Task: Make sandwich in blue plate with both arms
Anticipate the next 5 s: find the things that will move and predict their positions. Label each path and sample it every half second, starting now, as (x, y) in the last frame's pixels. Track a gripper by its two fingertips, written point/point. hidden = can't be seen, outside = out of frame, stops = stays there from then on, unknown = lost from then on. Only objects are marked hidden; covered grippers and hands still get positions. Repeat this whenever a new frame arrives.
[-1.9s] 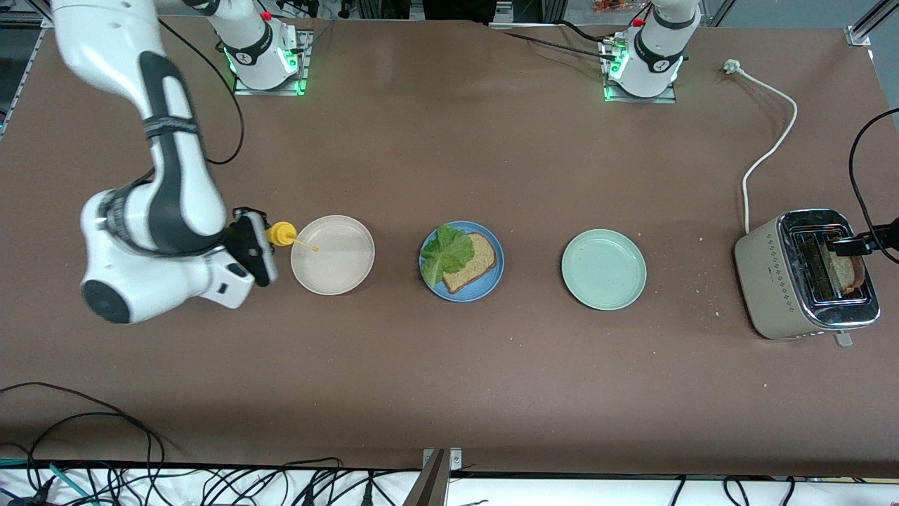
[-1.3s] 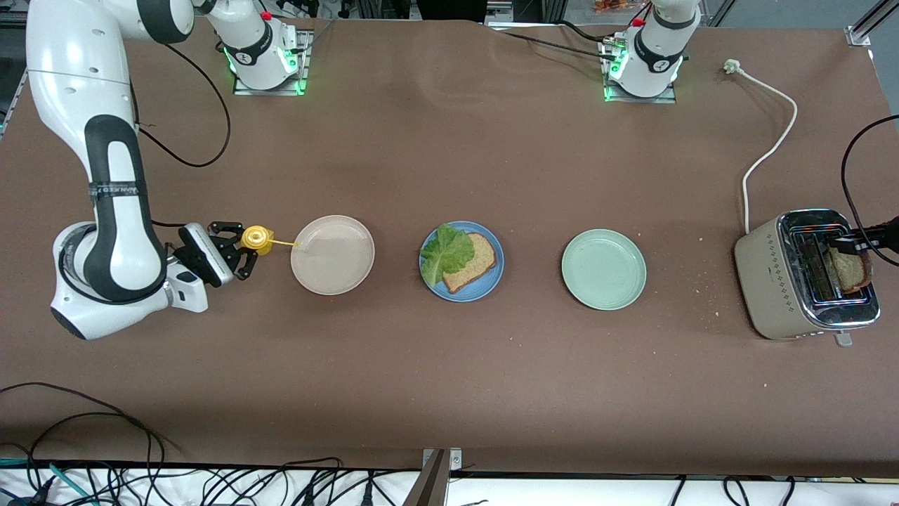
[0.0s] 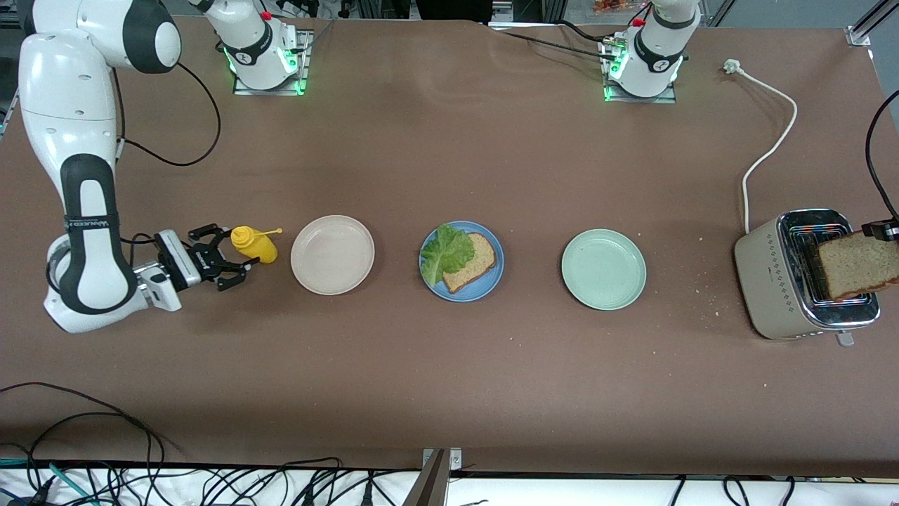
bread slice: (858, 264) (803, 265) (706, 275) (606, 275) (507, 272) (458, 255) (449, 247) (450, 248) (453, 251) (456, 254) (460, 256)
robot's left gripper: (866, 230)/(871, 229) (808, 229)/(812, 227) (709, 235)/(712, 233) (580, 250)/(583, 247) (489, 242)/(492, 240) (446, 222)/(449, 220) (438, 214)/(441, 212) (436, 217)/(439, 215) (443, 224)/(446, 222) (455, 226)/(457, 223) (462, 229)/(465, 226)
robot's right gripper: (259, 256)/(243, 229) (197, 266)/(184, 228) (153, 262)/(147, 220) (100, 239)/(108, 192) (81, 213)/(112, 173) (92, 193)/(141, 177) (94, 182)/(143, 187) (100, 185)/(149, 191) (94, 188)/(144, 193) (66, 179)/(120, 183) (64, 176)/(119, 177)

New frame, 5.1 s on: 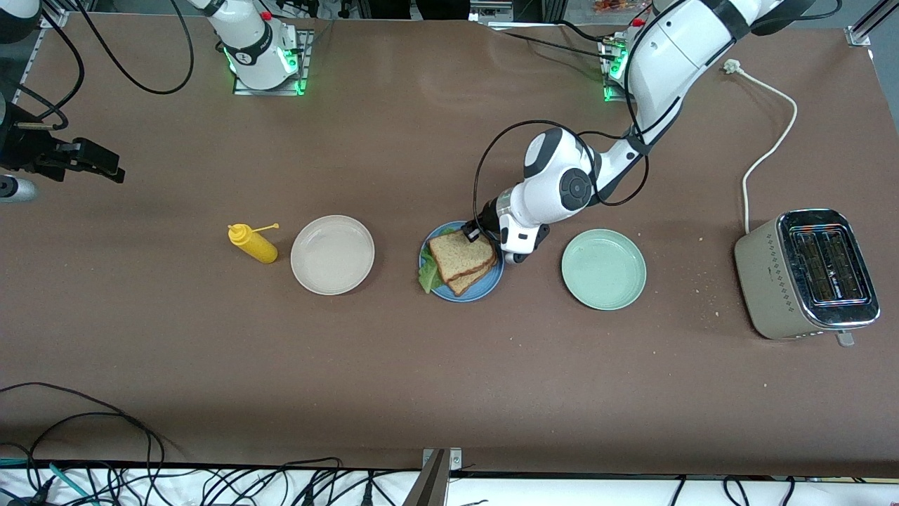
robot's left gripper: (462, 229)/(466, 226) (461, 239)/(478, 222) (473, 240)/(498, 216) (546, 237)/(579, 213) (644, 245)/(683, 225) (711, 253)/(759, 239) (743, 256)/(793, 243) (749, 256)/(800, 245) (748, 254)/(799, 243) (738, 237)/(786, 228) (741, 224)/(792, 217)

